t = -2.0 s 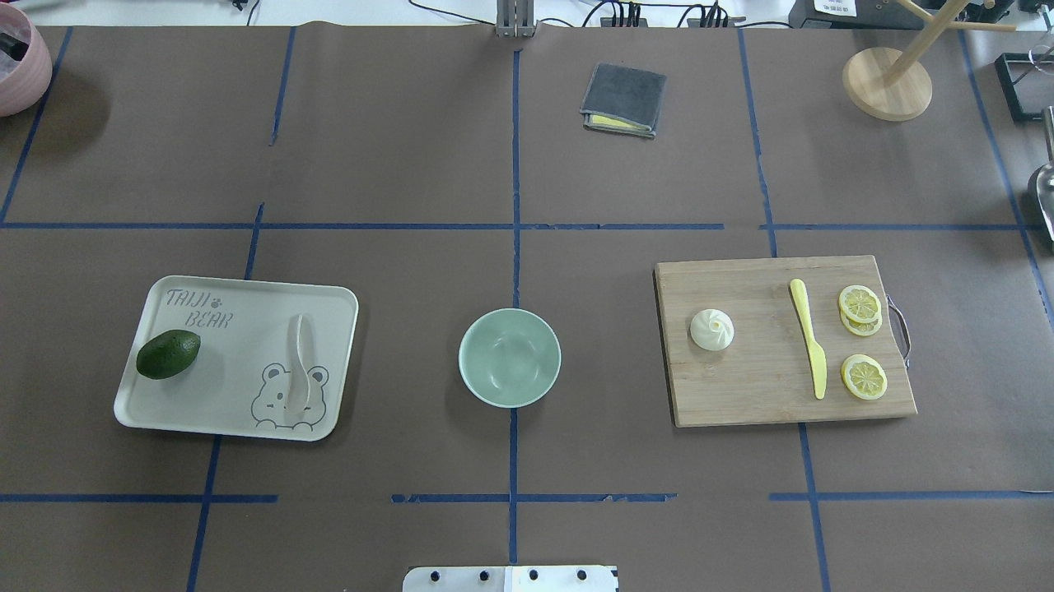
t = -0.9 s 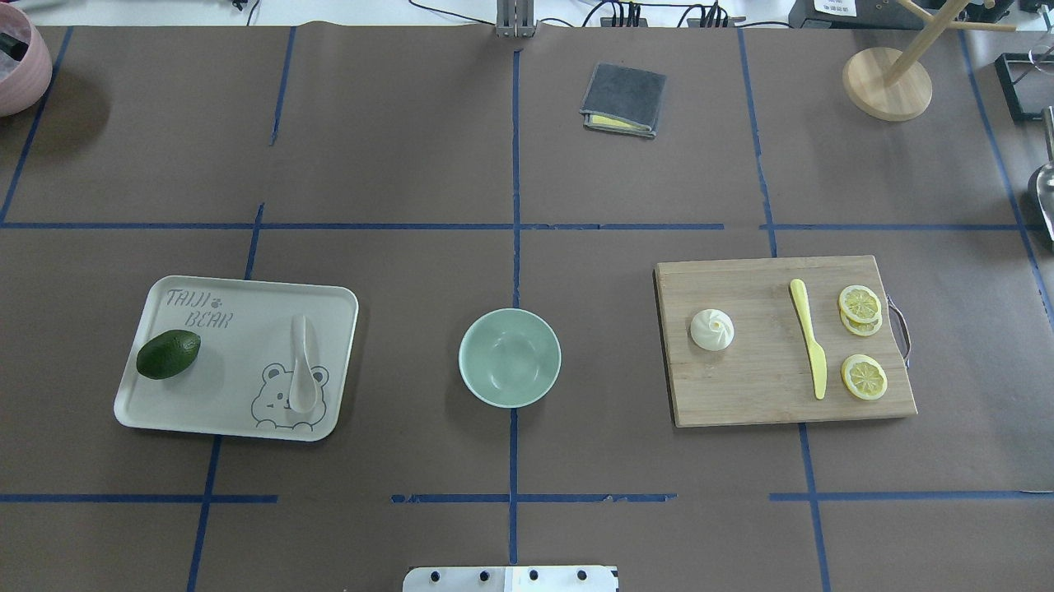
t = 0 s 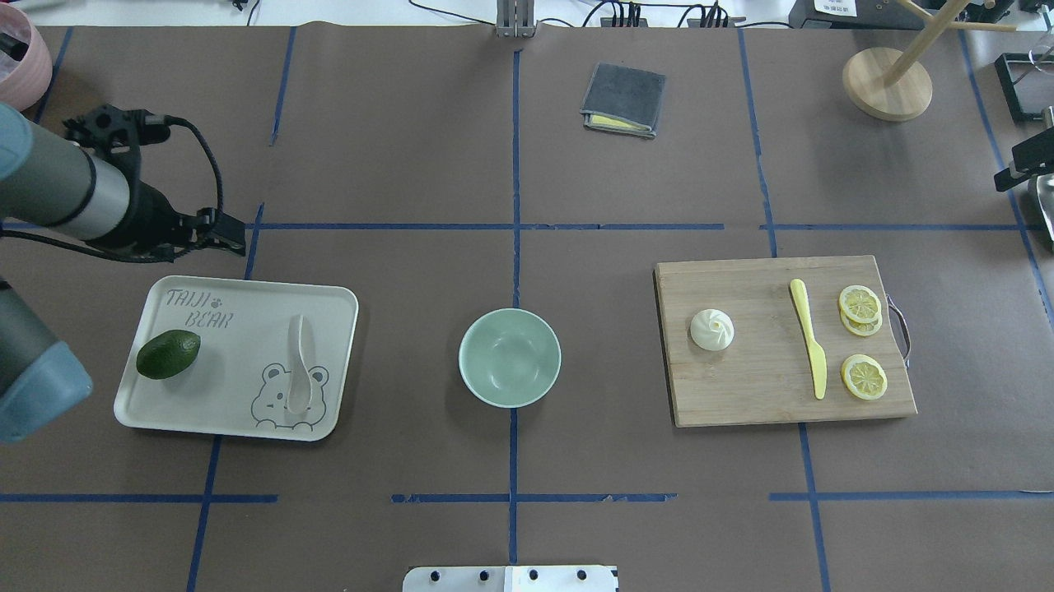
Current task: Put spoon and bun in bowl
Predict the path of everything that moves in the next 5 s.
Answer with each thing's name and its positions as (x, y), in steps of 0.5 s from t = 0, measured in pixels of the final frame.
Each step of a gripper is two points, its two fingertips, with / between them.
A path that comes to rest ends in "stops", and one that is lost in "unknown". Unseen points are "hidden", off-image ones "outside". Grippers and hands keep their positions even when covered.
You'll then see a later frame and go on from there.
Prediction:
white ceramic spoon: (301, 367) (301, 367) (301, 367) (301, 367) (301, 367) (301, 364) (291, 343) (296, 308) (347, 280) (379, 273) (424, 282)
robot's left gripper: (175, 254)/(241, 250) (252, 326)/(310, 314) (267, 341)/(319, 331) (275, 349)/(318, 340) (283, 352)/(316, 346) (295, 349)/(306, 347) (284, 321)/(294, 319) (301, 278)/(312, 276) (338, 259)/(349, 255) (370, 253)/(382, 248) (415, 263)/(425, 258)
robot's right gripper: (1003, 184)/outside (967, 183)/(1033, 194) (947, 185)/(1014, 197) (934, 188)/(1000, 201) (929, 190)/(996, 202) (897, 194)/(964, 207) (828, 225)/(893, 237) (764, 271)/(828, 280) (704, 300)/(766, 306) (690, 319)/(751, 322) (689, 328)/(749, 331)

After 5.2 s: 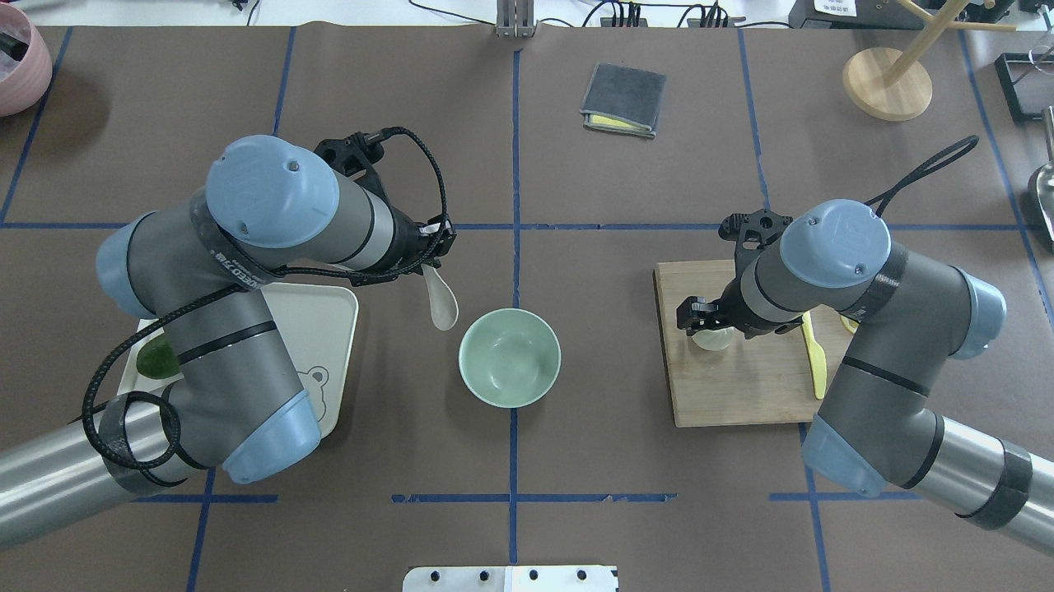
white ceramic spoon: (438, 285) (464, 298) (497, 325) (520, 350) (513, 343) stops
white steamed bun: (711, 329) (711, 330) (715, 303) (706, 256) (668, 258) (621, 262) (541, 305) (503, 351) (505, 375) stops
robot's left gripper: (424, 267)/(434, 262) (454, 283)/(464, 278) (479, 306)/(489, 301) (501, 327)/(513, 321) (458, 283)/(496, 265) (354, 217)/(419, 199) (233, 152)/(303, 147) (141, 118)/(215, 124) (33, 84)/(111, 101) outside outside
robot's right gripper: (690, 328)/(748, 331) (703, 329)/(727, 330) (714, 303)/(727, 305) (703, 258)/(717, 260) (691, 250)/(706, 253) (622, 256)/(637, 260) (521, 311)/(539, 316) (476, 324)/(521, 337) (499, 292)/(565, 314) (658, 218)/(726, 232) (810, 180)/(881, 179)

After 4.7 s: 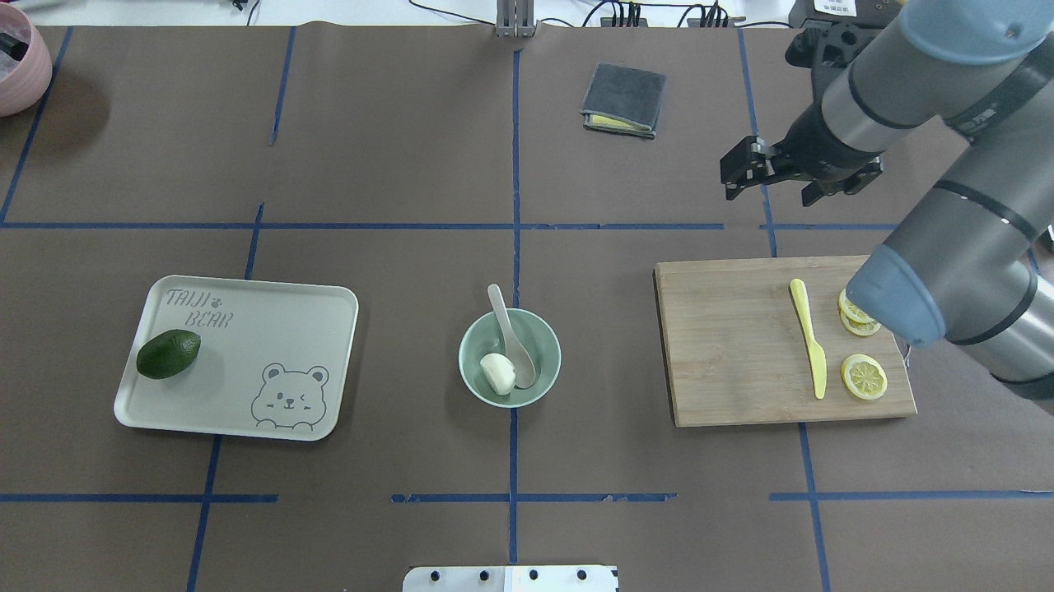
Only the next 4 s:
robot's right gripper: (731, 195)/(801, 200) (896, 178)/(965, 173) outside outside outside outside stops

